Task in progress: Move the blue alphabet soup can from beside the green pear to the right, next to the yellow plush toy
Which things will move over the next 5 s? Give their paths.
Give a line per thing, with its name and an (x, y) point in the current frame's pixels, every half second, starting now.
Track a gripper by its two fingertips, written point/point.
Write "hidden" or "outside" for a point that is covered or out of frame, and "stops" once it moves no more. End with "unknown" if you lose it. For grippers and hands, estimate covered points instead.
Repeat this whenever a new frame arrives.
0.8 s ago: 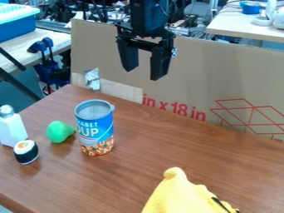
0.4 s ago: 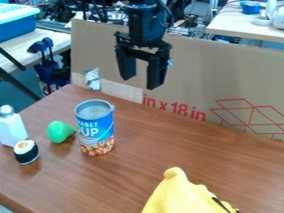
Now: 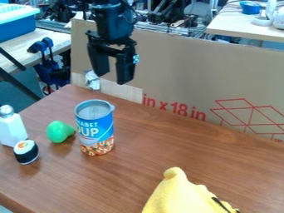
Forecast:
blue alphabet soup can: (95, 128) (95, 128) (95, 128) (95, 127) (95, 126) (102, 128) (142, 135) (175, 138) (191, 143) (191, 147) (191, 147)
black robot gripper: (101, 76)/(121, 84) (95, 83)/(114, 93) (99, 94)/(117, 104) (86, 107)/(105, 117) (83, 114)/(102, 123) (94, 115)/(116, 121) (140, 124)/(167, 126) (176, 128)/(205, 129) (196, 133)/(226, 135) (182, 112)/(214, 123) (133, 102)/(165, 111)

